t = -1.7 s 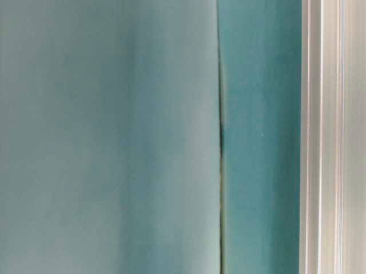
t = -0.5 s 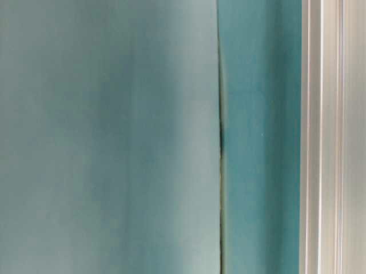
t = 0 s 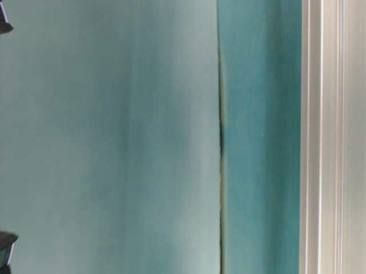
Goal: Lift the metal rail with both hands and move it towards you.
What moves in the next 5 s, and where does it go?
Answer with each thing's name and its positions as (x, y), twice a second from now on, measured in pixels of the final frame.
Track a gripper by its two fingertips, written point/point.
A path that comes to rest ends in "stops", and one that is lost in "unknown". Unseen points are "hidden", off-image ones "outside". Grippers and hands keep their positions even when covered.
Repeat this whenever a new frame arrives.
silver aluminium rail: (335, 137) (335, 137) (335, 137) (335, 137) (335, 137) (335, 137) (335, 137) (335, 137) (335, 137) (333, 137) (321, 137)

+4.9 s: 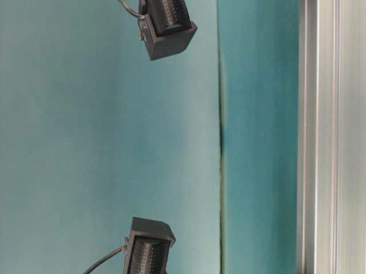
silver aluminium rail: (333, 137) (265, 137) (210, 138) hidden hidden hidden hidden hidden (146, 138) (244, 138) (296, 138)

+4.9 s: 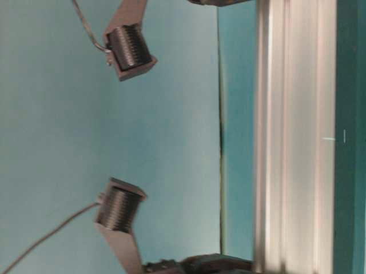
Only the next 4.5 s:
silver aluminium rail: (295, 138) (306, 138) (316, 139) (323, 140) (323, 139) (324, 138) (325, 135) stops
left gripper: (292, 271)/(323, 273) (302, 272)/(334, 273) (312, 273)/(346, 273) (317, 273)/(352, 273) (317, 272)/(353, 273) (317, 270)/(354, 273) (317, 259)/(356, 271) (301, 259)/(348, 273) (247, 254)/(278, 272) (179, 261)/(192, 273)
right gripper: outside outside outside outside outside outside (317, 2)/(352, 0) (317, 2)/(352, 0) (267, 16)/(296, 4) (176, 22)/(188, 3)

